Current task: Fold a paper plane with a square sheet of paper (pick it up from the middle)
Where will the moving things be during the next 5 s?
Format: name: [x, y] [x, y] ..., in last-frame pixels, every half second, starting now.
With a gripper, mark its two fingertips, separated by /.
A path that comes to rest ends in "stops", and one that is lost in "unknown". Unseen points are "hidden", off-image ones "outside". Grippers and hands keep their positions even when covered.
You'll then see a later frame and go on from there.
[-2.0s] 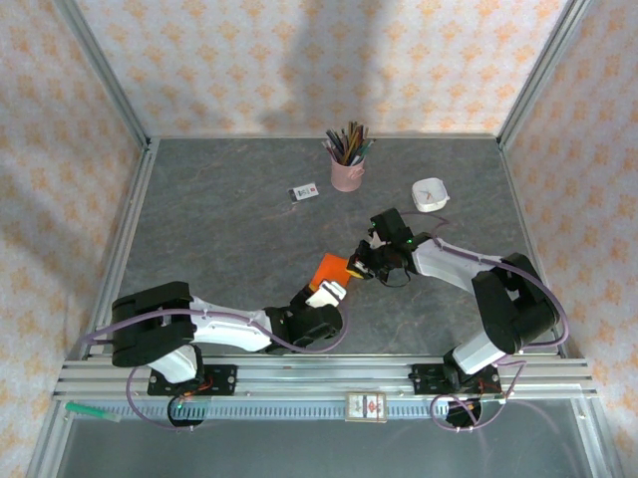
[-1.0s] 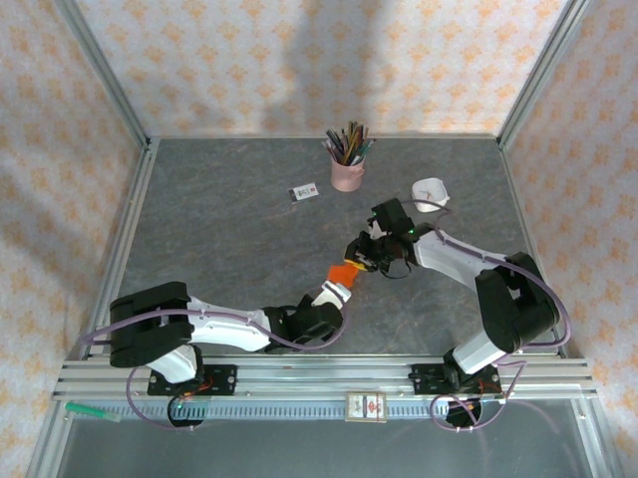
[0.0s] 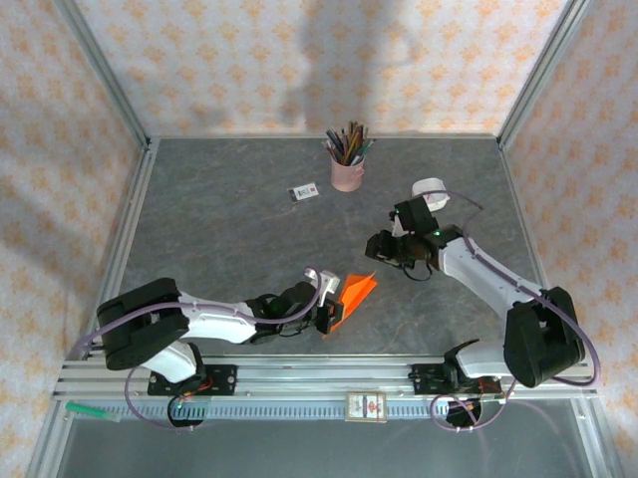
orange paper: [352, 298] [351, 300] [346, 300] [341, 300] [337, 300] [340, 301] [338, 301] [336, 301] stops
robot's left gripper: [344, 307]/[345, 308] [343, 310]/[344, 310] [341, 310]/[341, 310] [336, 312]/[337, 312] [332, 314]/[332, 314] [333, 310]/[334, 310] [333, 311]/[333, 311] [332, 312]/[332, 312] [332, 313]/[332, 313] [330, 311]/[331, 311] [325, 312]/[333, 316]
robot's right gripper: [369, 252]/[380, 256] [372, 262]/[385, 266] [366, 272]/[379, 274] [362, 273]/[374, 276] [359, 274]/[372, 276] [352, 270]/[368, 273] [349, 274]/[365, 281] [350, 278]/[359, 283] [351, 277]/[355, 279] stops

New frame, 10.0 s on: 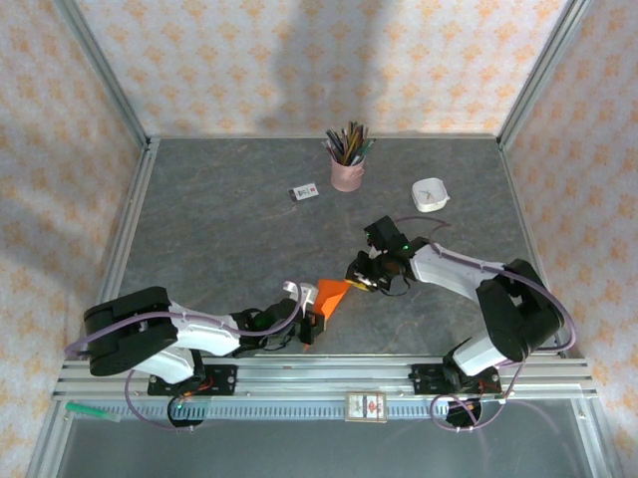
orange paper: [325, 304] [319, 306] [313, 307] [319, 305] [324, 305] stops
robot's left gripper: [325, 318]/[325, 319] [319, 319]/[319, 319] [314, 320]/[315, 320] [311, 319]/[312, 319] [334, 316]/[335, 316] [330, 319]/[330, 319] stops
robot's right gripper: [349, 280]/[355, 283] [349, 271]/[355, 274] [346, 268]/[353, 271] [346, 268]/[352, 271] [351, 264]/[356, 267] [346, 268]/[350, 269] [333, 296]/[334, 296] stops

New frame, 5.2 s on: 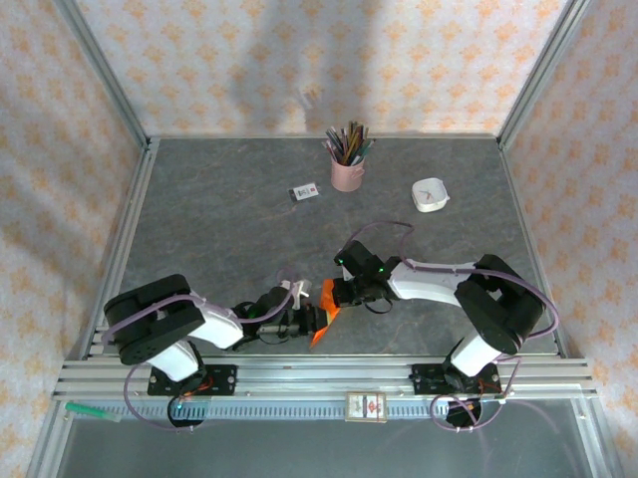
robot's left gripper: [327, 320]/[331, 319] [319, 316]/[326, 316] [329, 310]/[331, 310] [326, 320]/[328, 320] [324, 326]/[326, 326] [332, 325]/[335, 326] [326, 332]/[328, 333] [326, 330]/[329, 331] [321, 335]/[324, 336] [322, 339]/[324, 340] [321, 341]/[323, 342]

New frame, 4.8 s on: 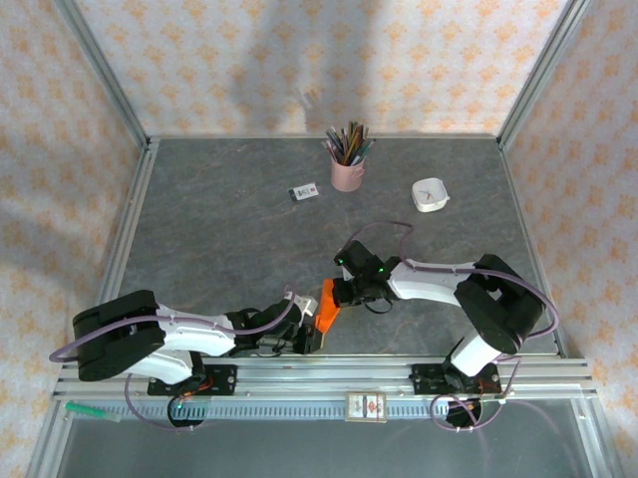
robot's left gripper: [321, 340]/[323, 341] [322, 346]/[322, 346] [312, 354]/[313, 354] [327, 336]/[328, 336] [307, 330]/[311, 332] [327, 319]/[328, 319] [324, 316]/[324, 316] [321, 320]/[322, 320] stops
robot's right gripper: [338, 298]/[338, 298] [338, 298]/[338, 298] [338, 298]/[338, 298] [337, 296]/[337, 296] [337, 291]/[337, 291] [338, 287]/[338, 287] [338, 287]/[338, 287] [338, 286]/[338, 286] [326, 280]/[328, 280] [324, 303]/[325, 303] [324, 307]/[324, 307]

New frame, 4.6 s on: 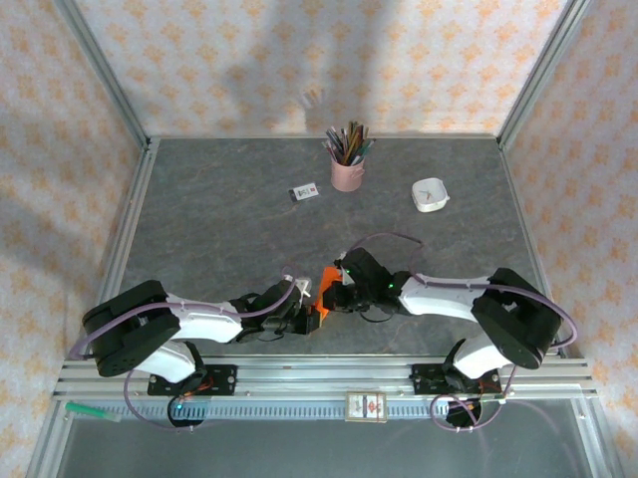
robot's left gripper: [320, 319]/[320, 319] [320, 320]/[320, 320] [319, 320]/[320, 320] [319, 320]/[320, 320] [319, 320]/[320, 320] [319, 319]/[320, 319] [318, 319]/[319, 319] [317, 320]/[318, 320] [314, 332]/[314, 332] [303, 344]/[304, 344] [277, 295]/[283, 294]
robot's right gripper: [323, 303]/[324, 303] [325, 307]/[325, 307] [330, 301]/[330, 301] [335, 290]/[335, 290] [343, 280]/[343, 280] [355, 264]/[355, 264] [341, 259]/[342, 259] [335, 291]/[335, 291] [334, 290]/[334, 290] [331, 286]/[331, 286] [328, 274]/[339, 272]

